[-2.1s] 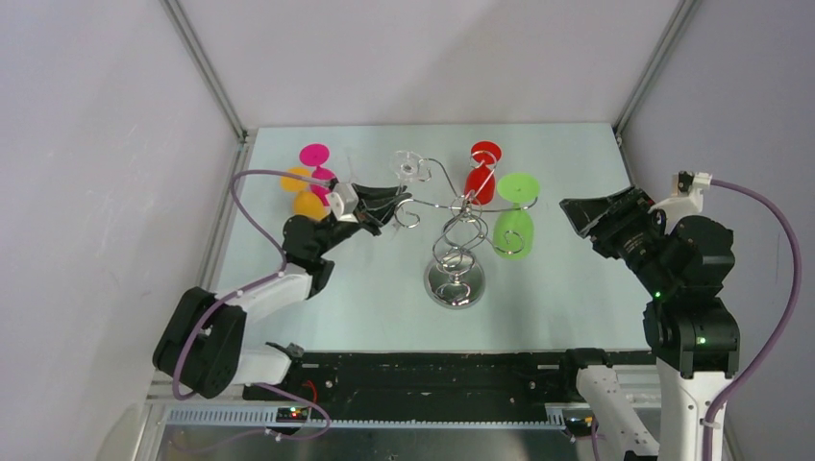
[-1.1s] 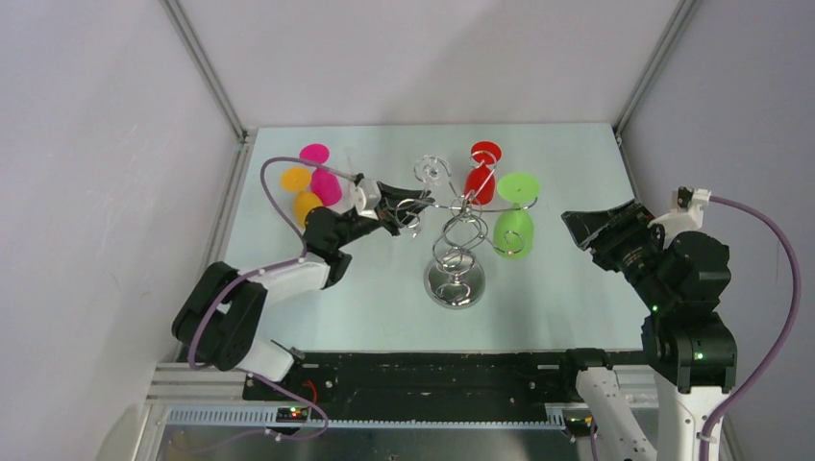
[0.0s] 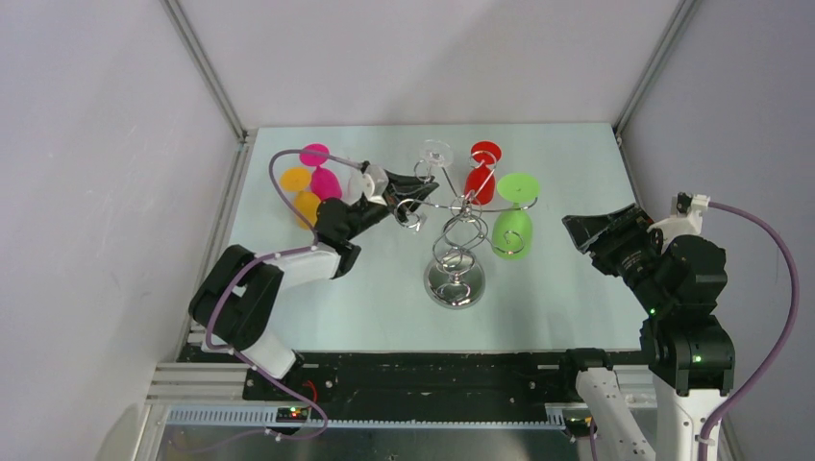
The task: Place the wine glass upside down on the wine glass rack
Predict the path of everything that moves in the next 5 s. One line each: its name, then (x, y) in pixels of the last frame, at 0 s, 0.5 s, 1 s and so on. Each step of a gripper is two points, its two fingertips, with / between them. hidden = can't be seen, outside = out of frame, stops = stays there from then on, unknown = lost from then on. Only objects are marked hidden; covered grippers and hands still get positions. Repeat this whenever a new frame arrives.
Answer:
robot's left gripper: (436, 178)/(438, 181) (430, 177)/(432, 179) (426, 187)/(428, 189) (428, 193)/(429, 196) (424, 188)/(433, 201) (419, 189)/(434, 212) (407, 197)/(428, 223) (380, 195)/(407, 210) (351, 167)/(382, 168) (325, 169)/(347, 153) (335, 177)/(350, 158)
robot's right gripper: (567, 216)/(582, 229) (568, 218)/(583, 231) (569, 219)/(583, 231) (569, 219)/(584, 232) (570, 221)/(584, 233) (573, 225)/(587, 238) (585, 243)/(602, 257) (583, 252)/(603, 268) (580, 256)/(599, 272) stops

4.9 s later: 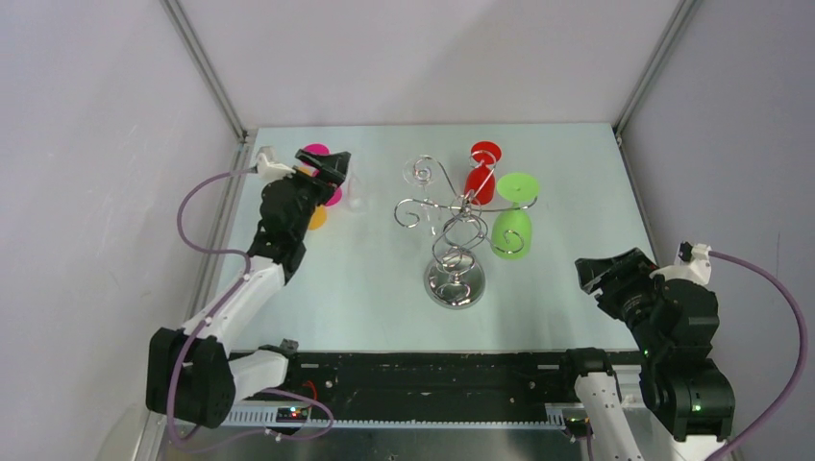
clear wine glass: (353, 186) (353, 186) (353, 186) (353, 186) (353, 186) (352, 186) (349, 186) (352, 179) (342, 172) (333, 166) (333, 171)
robot's left gripper: (330, 172)/(346, 153) (338, 180)/(350, 162) (340, 172)/(348, 156) (341, 167)/(345, 156) (342, 164)/(344, 155) (344, 160)/(344, 157) (345, 154)/(345, 154) (348, 146)/(348, 146) (335, 125)/(335, 125) (317, 130)/(317, 130) (318, 144)/(318, 144)

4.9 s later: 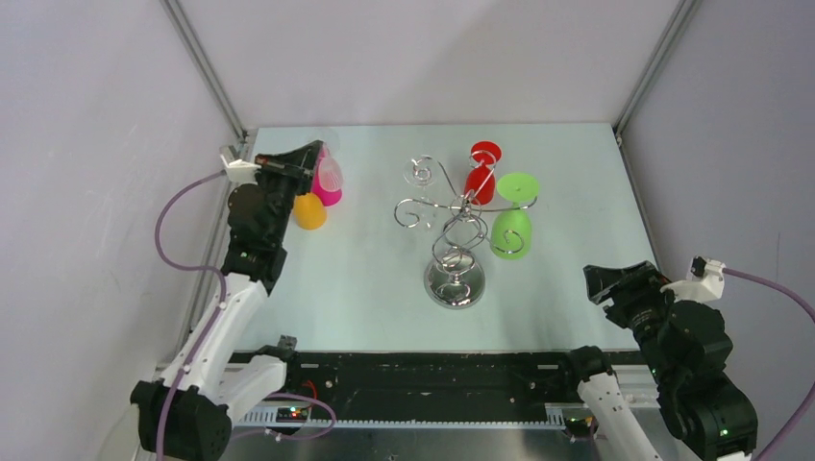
clear wine glass: (327, 164) (345, 187) (358, 232) (383, 250) (406, 238) (425, 227) (421, 217) (412, 211) (403, 213) (400, 227) (401, 235)
robot's left gripper: (319, 141)/(319, 141) (336, 166)/(336, 166) (354, 213)/(354, 213) (384, 241)/(384, 241) (410, 228)/(410, 228) (431, 218)/(431, 218) (435, 205)/(435, 205) (415, 189)/(415, 189) (405, 198)/(405, 198) (403, 212)/(403, 212) (403, 220)/(405, 219)

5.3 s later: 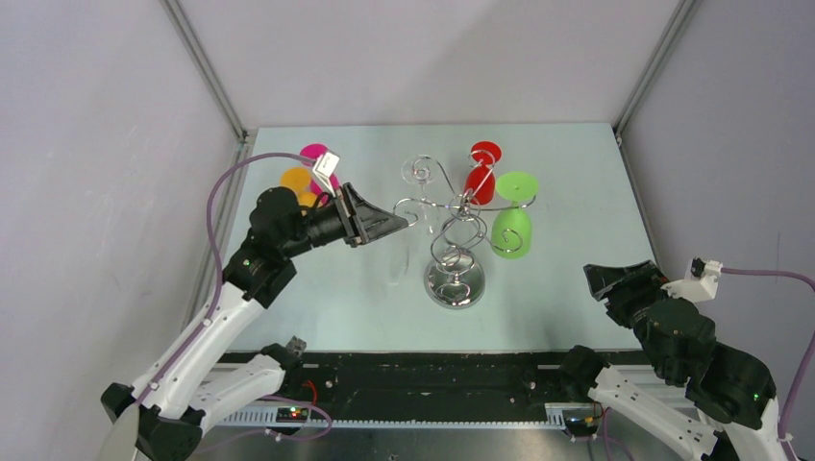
red wine glass: (481, 174) (481, 174) (481, 174) (481, 174) (481, 174) (481, 174) (481, 174) (481, 174) (481, 174) (488, 173) (517, 147)
robot's left gripper: (402, 221)/(406, 220) (399, 237)/(407, 235) (377, 227)/(390, 223) (350, 209)/(366, 204) (341, 216)/(361, 209) (337, 228)/(362, 222) (337, 232)/(363, 227) stops
robot's right gripper: (588, 265)/(605, 281) (588, 265)/(605, 281) (589, 265)/(605, 281) (564, 237)/(593, 256) (567, 183)/(584, 207) (527, 163)/(539, 184) (503, 154)/(512, 173) (493, 150)/(496, 164) (491, 149)/(492, 154) (492, 152)/(492, 152) (525, 121)/(525, 121)

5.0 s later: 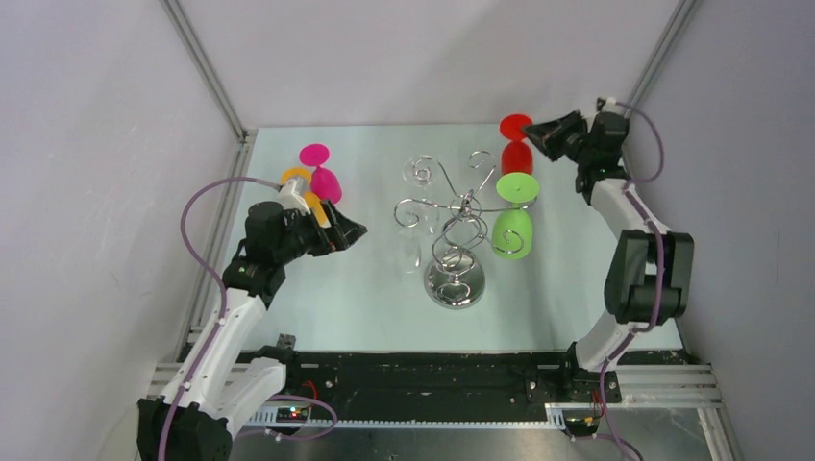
red wine glass: (517, 148) (497, 136) (479, 130) (467, 146) (467, 165) (467, 180) (480, 181) (483, 176) (486, 171) (482, 175) (477, 180)
robot's right gripper: (522, 128)/(522, 128) (505, 89)/(505, 89) (477, 107)/(477, 107) (464, 125)/(464, 125) (465, 144)/(465, 144) (464, 162)/(464, 162) (488, 158)/(488, 158) (492, 150)/(492, 150) (489, 148)/(489, 148) (480, 141)/(481, 143) (480, 133)/(486, 140)

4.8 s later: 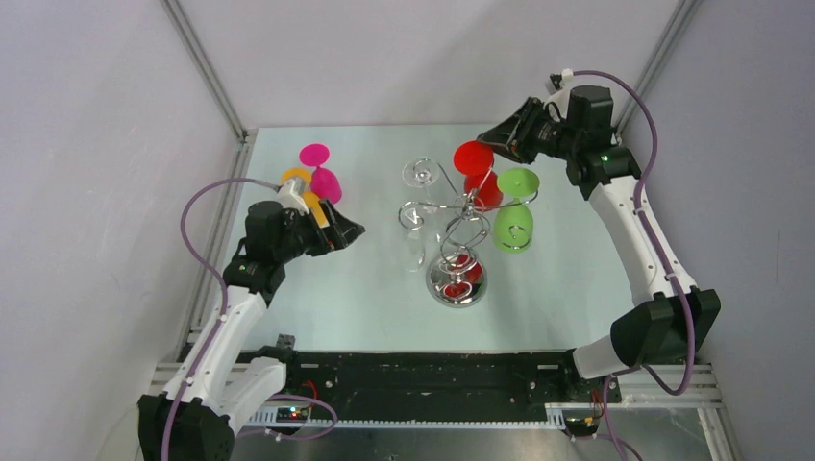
robot's left gripper: (337, 234)/(362, 228) (337, 234)/(362, 228) (331, 232)/(357, 225) (295, 212)/(324, 197) (263, 213)/(275, 185) (277, 205)/(282, 181) (283, 198)/(286, 179) (286, 187)/(286, 180) (286, 180)/(286, 180) (281, 184)/(281, 184) (282, 196)/(282, 196)
robot's right gripper: (480, 138)/(483, 142) (485, 127)/(491, 135) (515, 131)/(522, 139) (567, 162)/(576, 169) (566, 183)/(576, 190) (569, 191)/(580, 197) (570, 193)/(581, 200) (569, 194)/(581, 201) (567, 196)/(579, 203) (574, 195)/(592, 206) (585, 204)/(606, 216)

